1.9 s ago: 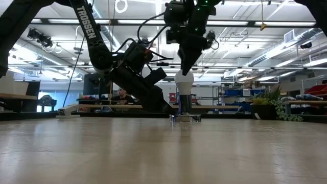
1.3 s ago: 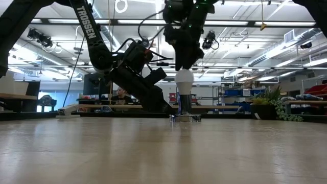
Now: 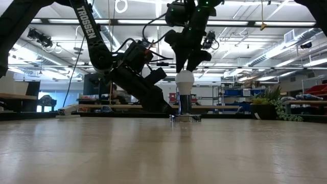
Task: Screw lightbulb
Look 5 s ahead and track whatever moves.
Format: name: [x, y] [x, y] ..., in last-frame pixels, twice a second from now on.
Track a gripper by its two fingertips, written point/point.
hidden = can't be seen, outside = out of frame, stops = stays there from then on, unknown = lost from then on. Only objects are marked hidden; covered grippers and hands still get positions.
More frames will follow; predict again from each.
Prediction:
white lightbulb: [184, 82] [185, 82] [185, 82] [185, 82] [183, 82] [177, 81] [172, 81] stops
chrome lamp socket: [185, 110] [185, 110] [186, 110] [186, 110] [184, 110] [177, 110] [173, 110] stops
robot's left gripper: [173, 116]/[173, 116] [173, 116]/[173, 116] [173, 116]/[173, 116] [173, 116]/[173, 116] [173, 116]/[173, 116] [167, 118]/[167, 118] [162, 113]/[162, 113] [165, 103]/[165, 103] [167, 100]/[167, 100] [165, 87]/[165, 87] [166, 79]/[166, 79]
robot's right gripper: [177, 73]/[186, 77] [173, 61]/[178, 65] [187, 72]/[182, 74] [180, 72]/[187, 75] [175, 58]/[181, 63] [178, 42]/[179, 44] [166, 47]/[166, 47] [168, 54]/[168, 54] [173, 53]/[173, 53] [184, 57]/[184, 57] [186, 60]/[186, 60]

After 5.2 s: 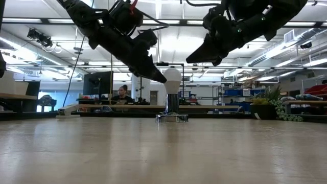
robot's left gripper: [166, 80]/[166, 80] [167, 78]/[167, 78] [167, 78]/[167, 78] [168, 77]/[168, 77] [160, 86]/[160, 86] [153, 93]/[153, 93] [152, 88]/[152, 88] [152, 87]/[152, 87] [157, 93]/[157, 93] [159, 99]/[159, 99] [157, 105]/[157, 105]
robot's right gripper: [187, 61]/[187, 61] [184, 56]/[185, 56] [182, 50]/[182, 50] [182, 50]/[182, 50] [182, 50]/[182, 51] [182, 50]/[182, 51] [183, 51]/[183, 52] [184, 56]/[185, 57] [179, 45]/[181, 47] [167, 57]/[173, 61] [163, 62]/[172, 66]

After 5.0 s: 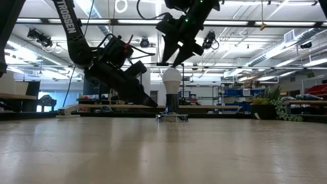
robot's left gripper: [157, 105]/[157, 105] [162, 110]/[162, 110] [162, 111]/[162, 111] stops
robot's right gripper: [163, 62]/[172, 66] [167, 66]/[178, 71] [164, 74]/[176, 78] [168, 76]/[170, 78] [162, 64]/[172, 69] [164, 64]/[177, 70] [162, 75]/[176, 80] [165, 74]/[165, 75] [161, 60]/[174, 66] [165, 73]/[177, 76] [167, 73]/[167, 73]

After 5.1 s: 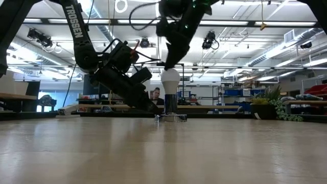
robot's right gripper: [166, 70]/[167, 71] [162, 69]/[175, 73] [162, 77]/[171, 79] [162, 78]/[162, 77] [165, 67]/[175, 71] [165, 74]/[175, 79] [164, 73]/[164, 74] [162, 63]/[173, 68] [167, 74]/[178, 78] [172, 74]/[170, 76] [164, 64]/[170, 68]

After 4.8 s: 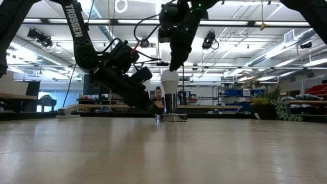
robot's right gripper: [171, 71]/[171, 74] [169, 68]/[180, 74] [165, 71]/[178, 77] [164, 78]/[174, 82] [167, 76]/[167, 79] [166, 69]/[180, 74] [167, 80]/[179, 84] [174, 81]/[175, 83] [166, 68]/[173, 71] [166, 77]/[173, 80] [173, 79]/[168, 79]

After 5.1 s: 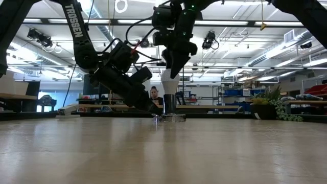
robot's right gripper: [172, 79]/[167, 78] [159, 66]/[171, 70] [159, 78]/[174, 82] [164, 78]/[169, 82] [158, 70]/[162, 73] [157, 68]/[172, 73] [164, 75]/[176, 77] [165, 74]/[165, 75] [153, 60]/[166, 64] [161, 77]/[178, 78] [161, 79]/[165, 79]

